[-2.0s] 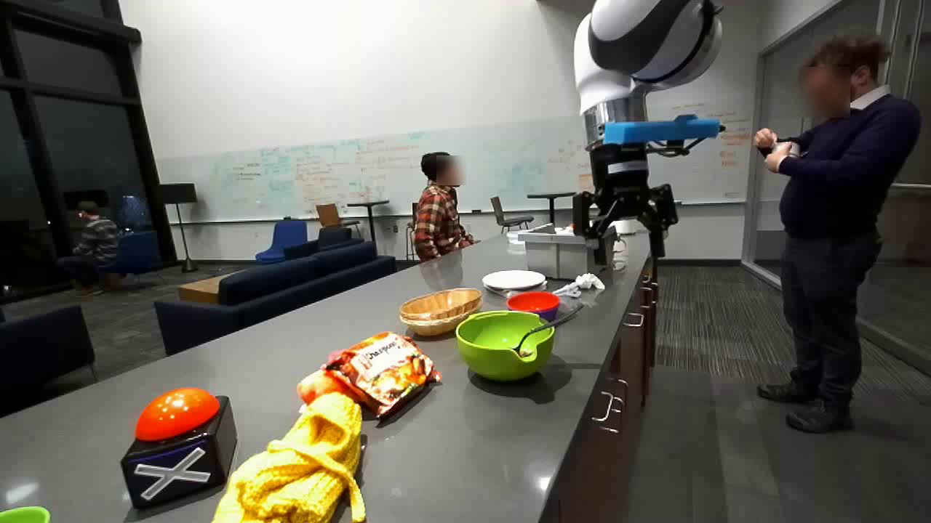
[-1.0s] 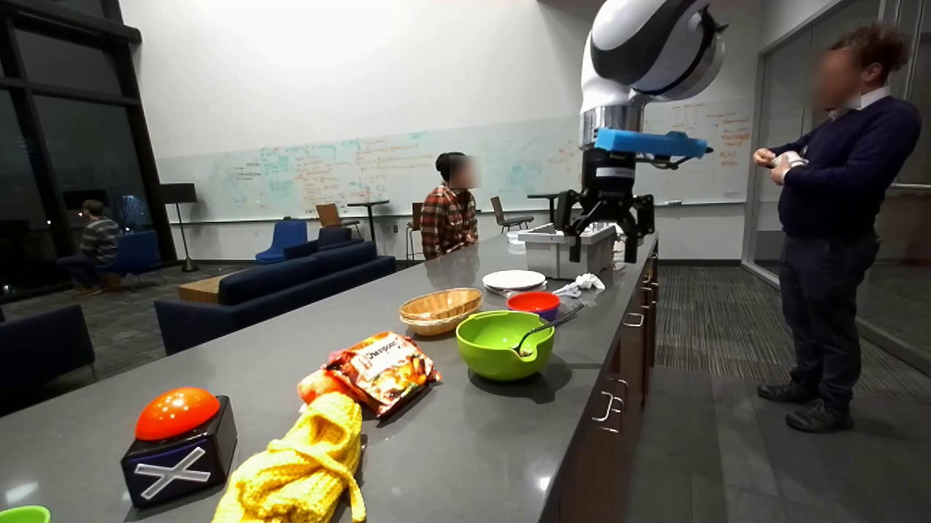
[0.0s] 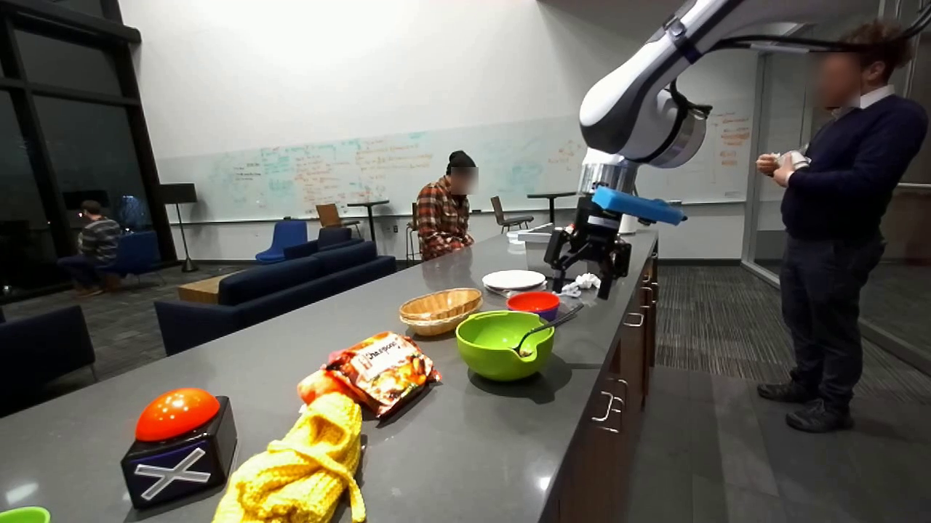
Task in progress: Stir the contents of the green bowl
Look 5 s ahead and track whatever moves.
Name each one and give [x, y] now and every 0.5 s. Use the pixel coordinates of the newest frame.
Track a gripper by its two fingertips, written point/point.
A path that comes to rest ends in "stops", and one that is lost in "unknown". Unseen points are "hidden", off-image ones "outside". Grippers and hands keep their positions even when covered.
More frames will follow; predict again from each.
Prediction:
gripper: [601, 300]/[559, 294] [603, 293]/[567, 294] [606, 293]/[573, 299] [613, 302]/[580, 308] [603, 293]/[571, 300] [602, 293]/[574, 302] [597, 288]/[588, 298] [585, 307]/[592, 322] [582, 310]/[590, 326] [579, 311]/[587, 326] [570, 310]/[579, 326]

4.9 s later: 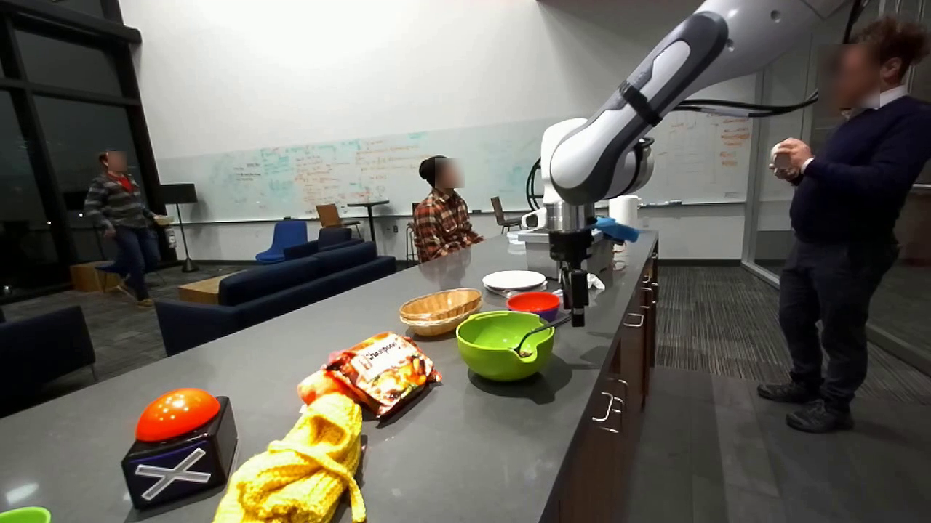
black serving spoon: [543, 330] [543, 330] [543, 330] [542, 330] [542, 330] [534, 323] [521, 311] [532, 308] [541, 309] stops
gripper: [570, 310]/[579, 326] [571, 312]/[582, 329] [572, 315]/[583, 332] [574, 323]/[580, 332] [576, 325]/[579, 329] [569, 314]/[572, 318] [557, 289]/[561, 294] [566, 278]/[570, 282] [577, 275]/[582, 280] stops

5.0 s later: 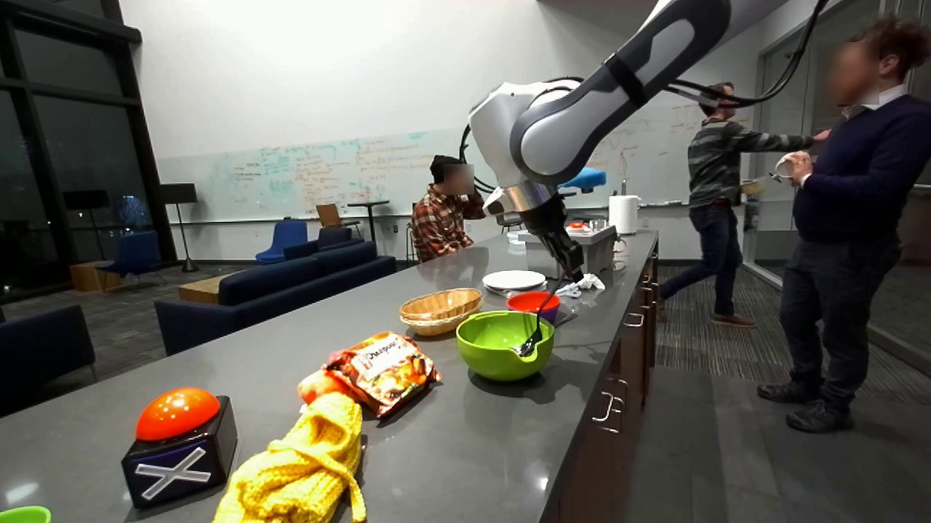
black serving spoon: [545, 312] [540, 314] [527, 312] [522, 310] [522, 308] [530, 311] [536, 314] [529, 312] stops
gripper: [574, 276]/[579, 280] [564, 281]/[570, 285] [551, 286]/[556, 290] [543, 283]/[548, 287] [549, 278]/[552, 281] [559, 278]/[562, 281] [563, 283]/[567, 286] [553, 291]/[557, 294] [546, 286]/[550, 289] [547, 287]/[551, 290] [557, 286]/[560, 289]

